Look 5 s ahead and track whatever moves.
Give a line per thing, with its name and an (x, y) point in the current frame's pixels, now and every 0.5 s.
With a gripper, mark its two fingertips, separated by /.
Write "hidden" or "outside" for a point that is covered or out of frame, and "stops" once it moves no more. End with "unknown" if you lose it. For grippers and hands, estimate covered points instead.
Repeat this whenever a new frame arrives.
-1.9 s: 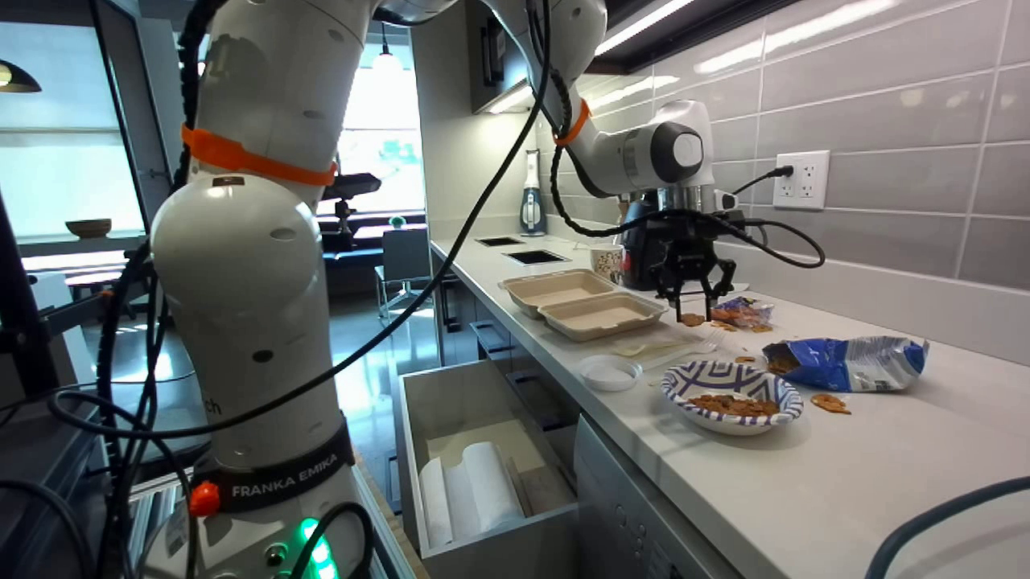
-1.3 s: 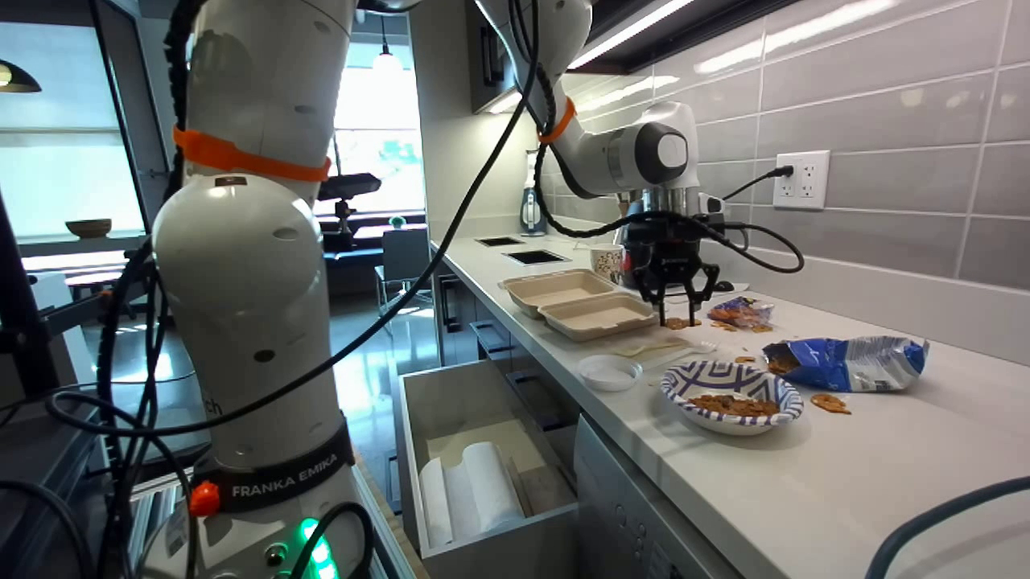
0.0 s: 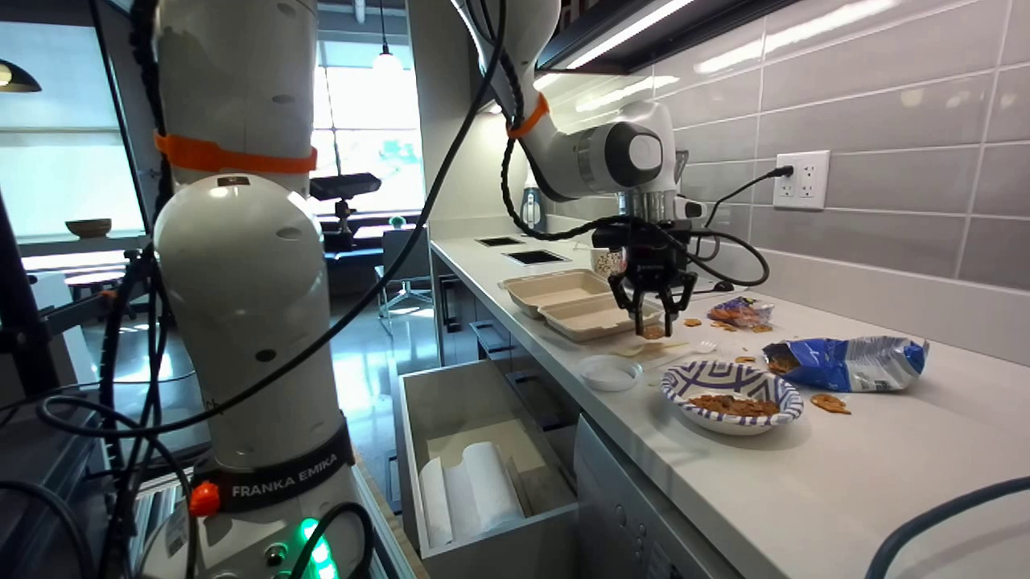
orange chip: (653, 331) (647, 334) (642, 338) (637, 341) stops
gripper: (667, 334)/(642, 333) (661, 337)/(635, 336) (656, 341)/(630, 339) (649, 344)/(624, 342) (647, 346)/(621, 344) (645, 344)/(620, 342) (645, 344)/(620, 342) (645, 344)/(620, 342) (648, 343)/(617, 341) (660, 336)/(607, 333) (667, 321)/(619, 317)

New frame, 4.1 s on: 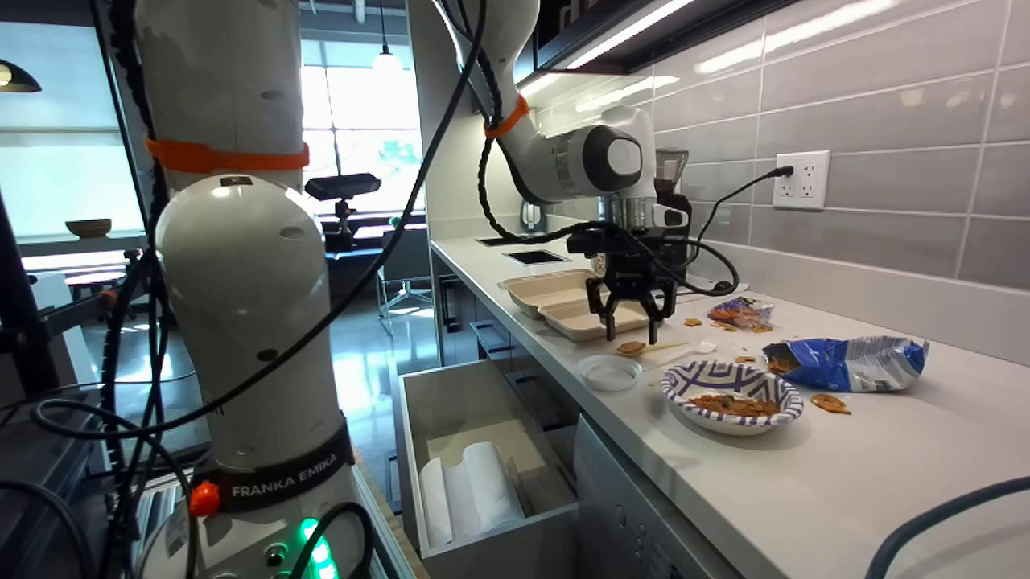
gripper: (652, 342)/(613, 339) (662, 332)/(610, 329) (668, 318)/(622, 313) (669, 315)/(625, 310) (673, 325)/(634, 317) (676, 330)/(639, 320) (669, 336)/(643, 328) (670, 342)/(648, 334) (671, 345)/(654, 339) (674, 347)/(660, 342) (674, 348)/(661, 343)

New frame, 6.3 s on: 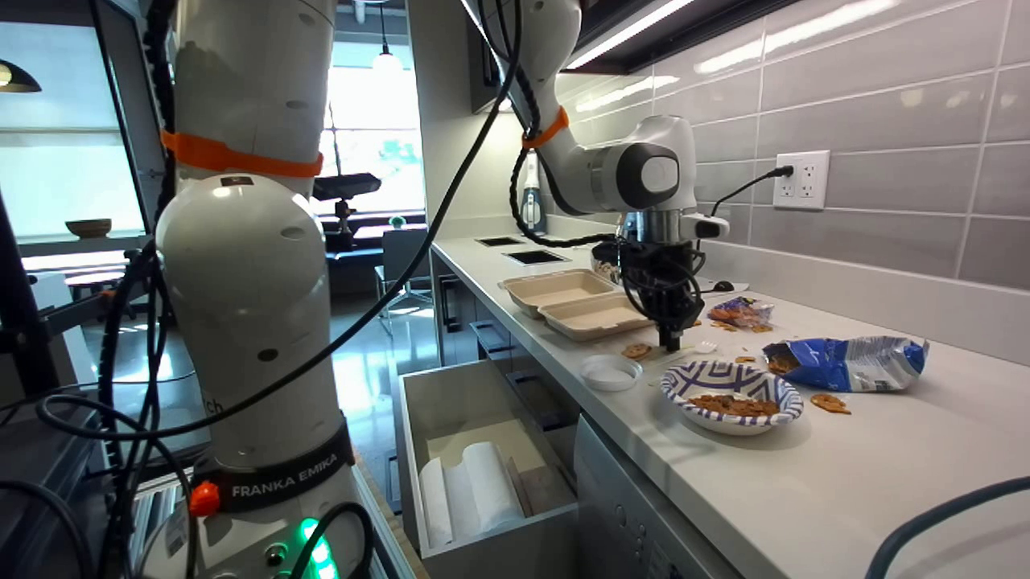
orange chip: (636, 349) (636, 349) (636, 347) (633, 340) (625, 327) (614, 308) (599, 296) (584, 287) (568, 280) (558, 277) (557, 272)
cream plastic spoon: (652, 349) (652, 349) (652, 347) (649, 340) (641, 327) (629, 308) (614, 296) (597, 287) (581, 280) (569, 277) (568, 272)
gripper: (673, 350)/(667, 347) (673, 350)/(668, 348) (672, 349)/(666, 346) (670, 341)/(665, 339) (662, 328)/(657, 326) (646, 308)/(641, 307) (630, 294)/(625, 293) (613, 286)/(608, 285) (596, 278)/(592, 277) (582, 275)/(578, 274) (581, 268)/(577, 267)

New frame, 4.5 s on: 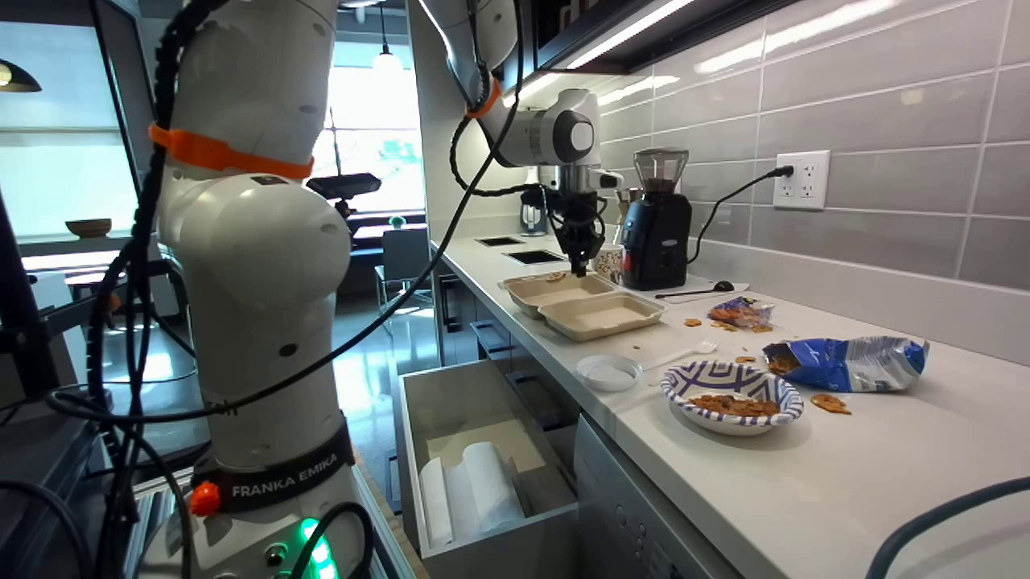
orange chip: (557, 277) (557, 272) (564, 269) (566, 273) (558, 263) (554, 254) (550, 245) hidden hidden hidden hidden
cream plastic spoon: (568, 277) (569, 271) (575, 267) (576, 268) (568, 259) (563, 249) (559, 239) (554, 235) (548, 234) (564, 236) (598, 254)
gripper: (581, 275)/(577, 274) (582, 267)/(578, 266) (586, 260)/(581, 258) (586, 262)/(582, 260) (575, 251)/(571, 249) (571, 239)/(567, 237) (566, 230)/(561, 227) (553, 226)/(549, 223) (550, 225)/(546, 221) (574, 229)/(569, 226) (607, 242)/(602, 240)

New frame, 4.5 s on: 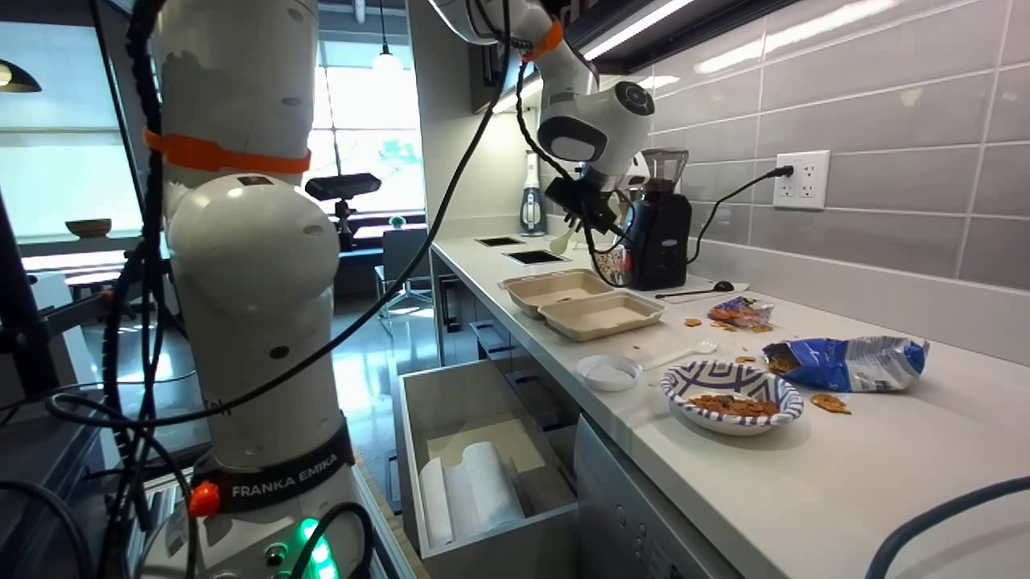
cream plastic spoon: (566, 236) (600, 255) (649, 280) (638, 279) (645, 289) (655, 303) (661, 318) (665, 328) (665, 333) stops
gripper: (576, 229)/(571, 226) (610, 243)/(605, 241) (664, 274)/(658, 272) (661, 275)/(655, 274) (668, 280)/(662, 279) (675, 302)/(670, 300) (683, 316)/(677, 314) (688, 328)/(682, 326) (689, 332)/(683, 330) (691, 334)/(677, 329) (705, 326)/(669, 315)

